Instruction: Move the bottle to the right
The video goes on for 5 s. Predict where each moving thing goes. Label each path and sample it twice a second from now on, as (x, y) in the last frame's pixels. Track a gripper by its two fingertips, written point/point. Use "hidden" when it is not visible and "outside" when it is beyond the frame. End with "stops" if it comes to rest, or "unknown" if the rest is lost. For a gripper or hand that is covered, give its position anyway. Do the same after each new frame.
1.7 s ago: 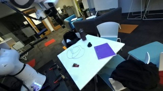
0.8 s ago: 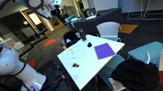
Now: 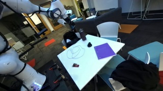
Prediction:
gripper: (75, 27)/(71, 26) (75, 28)/(71, 26) (78, 29)/(74, 27) (80, 30)/(76, 29) (81, 29)/(77, 29) (81, 30)/(78, 29) (82, 30)/(78, 30) (82, 30)/(79, 30) stops

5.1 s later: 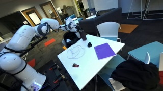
dark purple bottle: (83, 35) (83, 35) (83, 34) (83, 33) (83, 33) (83, 36) (82, 40) (82, 44) (82, 47) (82, 49) (83, 51)
gripper: (83, 31)/(79, 31) (83, 31)/(79, 31) (82, 30)/(79, 30) (83, 28)/(80, 28) (82, 28)/(79, 27) (81, 31)/(79, 30) (80, 36)/(78, 33) (78, 40)/(77, 37) (77, 44)/(77, 40) (78, 47)/(78, 42) (79, 48)/(79, 44)

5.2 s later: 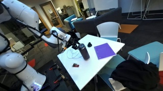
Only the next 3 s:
gripper: (80, 49)/(80, 45) (82, 49)/(82, 45) (82, 47)/(82, 43) (80, 47)/(80, 43) (74, 45)/(74, 41) (71, 34)/(70, 31) (71, 30)/(70, 27)

